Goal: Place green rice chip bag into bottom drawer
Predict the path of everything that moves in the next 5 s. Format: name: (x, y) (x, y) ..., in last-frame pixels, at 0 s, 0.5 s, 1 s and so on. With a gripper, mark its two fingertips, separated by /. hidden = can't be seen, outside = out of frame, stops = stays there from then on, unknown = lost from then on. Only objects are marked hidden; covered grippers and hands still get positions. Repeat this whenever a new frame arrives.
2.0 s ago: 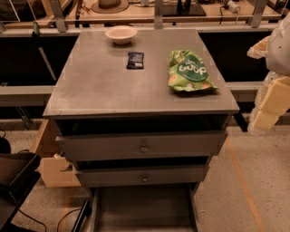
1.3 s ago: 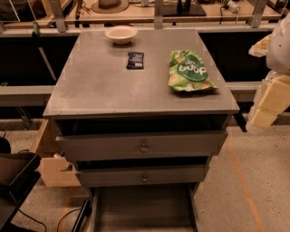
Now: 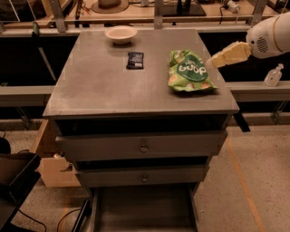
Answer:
green rice chip bag: (190, 72) (190, 72) (190, 72) (190, 71) (187, 70) (187, 69) (187, 68) (194, 69) (223, 69) (249, 80) (258, 109)
robot gripper: (209, 66)/(207, 63) (205, 68)/(203, 64) (190, 69)/(189, 64) (177, 71)/(176, 66) (168, 73)/(168, 68) (169, 73)/(169, 69) (169, 72)/(170, 69) (177, 72)/(177, 69) (204, 74)/(204, 70) (229, 85)/(229, 81) (242, 113)/(241, 110)

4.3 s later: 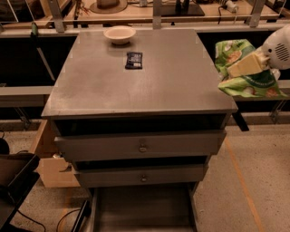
green rice chip bag: (246, 70) (255, 99) (264, 128) (270, 148) (270, 164) (252, 199) (234, 213) (224, 214) (197, 217) (169, 219) (158, 218)
robot gripper: (225, 75)/(224, 72) (237, 104)/(237, 100) (250, 132)/(250, 129) (258, 151)/(258, 148) (257, 166)/(257, 163) (239, 199)/(240, 196) (223, 213)/(223, 210) (214, 214)/(214, 212) (187, 218)/(187, 215) (160, 221)/(160, 218) (149, 219)/(149, 216)

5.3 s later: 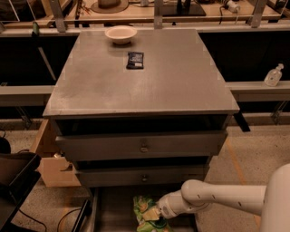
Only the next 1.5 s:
robot gripper: (141, 218)/(141, 215) (140, 222)/(140, 218) (138, 226)/(138, 222) (137, 228)/(137, 224)

